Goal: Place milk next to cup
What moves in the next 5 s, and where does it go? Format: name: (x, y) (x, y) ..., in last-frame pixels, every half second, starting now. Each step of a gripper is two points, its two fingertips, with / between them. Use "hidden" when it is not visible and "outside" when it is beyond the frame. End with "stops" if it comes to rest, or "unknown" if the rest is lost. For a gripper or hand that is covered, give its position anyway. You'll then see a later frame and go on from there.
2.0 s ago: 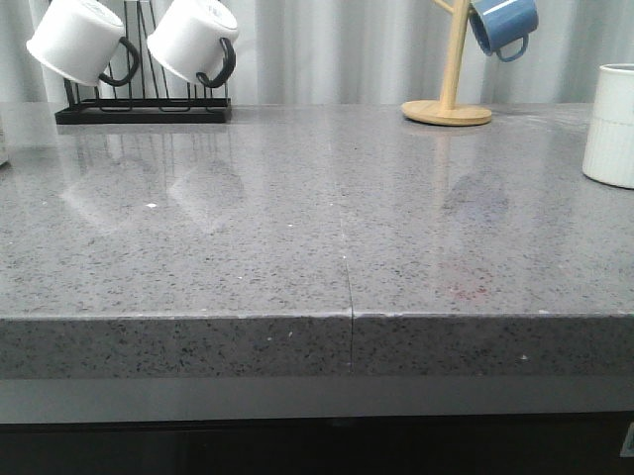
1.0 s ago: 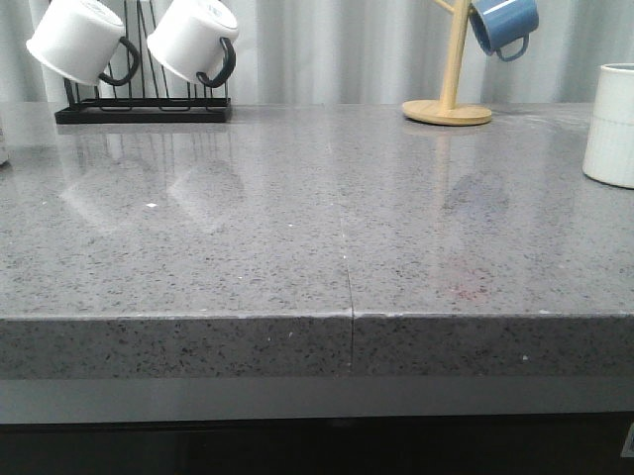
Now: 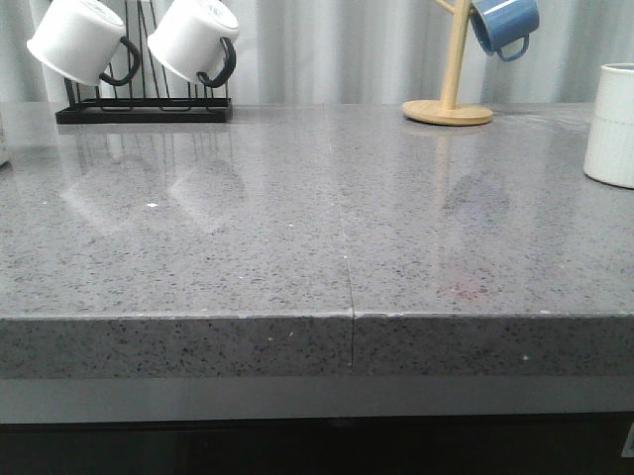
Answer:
white ribbed HOME cup: (614, 127) (614, 127) (614, 127) (618, 126) (623, 126) (624, 120) (577, 93) (404, 74) (340, 134) stops
robot's right gripper: outside outside outside outside outside outside outside (462, 70)/(467, 69) (392, 127)/(399, 126) (397, 155)/(426, 153) (520, 108)/(529, 107)

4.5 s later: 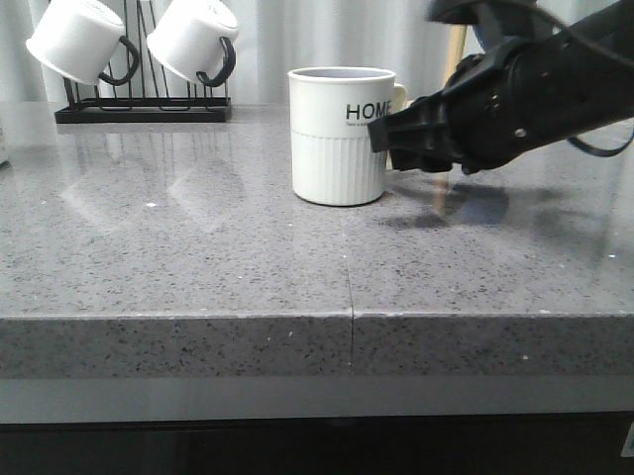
blue and white milk carton: (2, 142) (2, 142) (2, 142) (2, 142) (2, 142) (2, 142) (2, 142) (2, 142) (2, 142) (1, 141) (4, 81)
robot's right gripper: (397, 155)/(426, 153) (520, 108)/(529, 107) outside outside outside stops

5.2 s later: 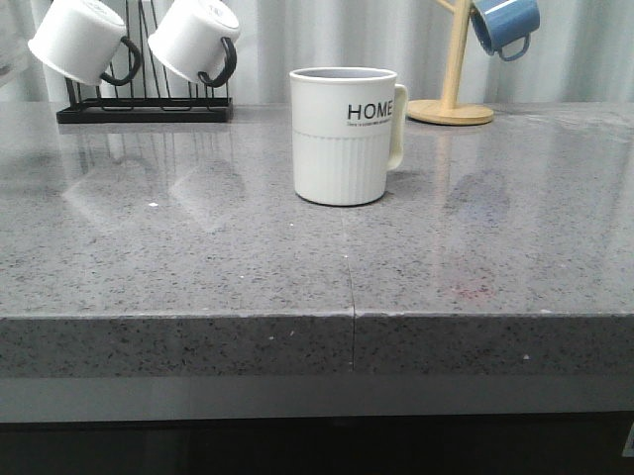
blue and white milk carton: (6, 42) (103, 64) (200, 87) (226, 93) (232, 94) stops
robot's left gripper: outside outside (243, 62)/(288, 54) (233, 74)/(303, 62) (213, 56)/(286, 42) (39, 0)/outside outside outside outside outside outside

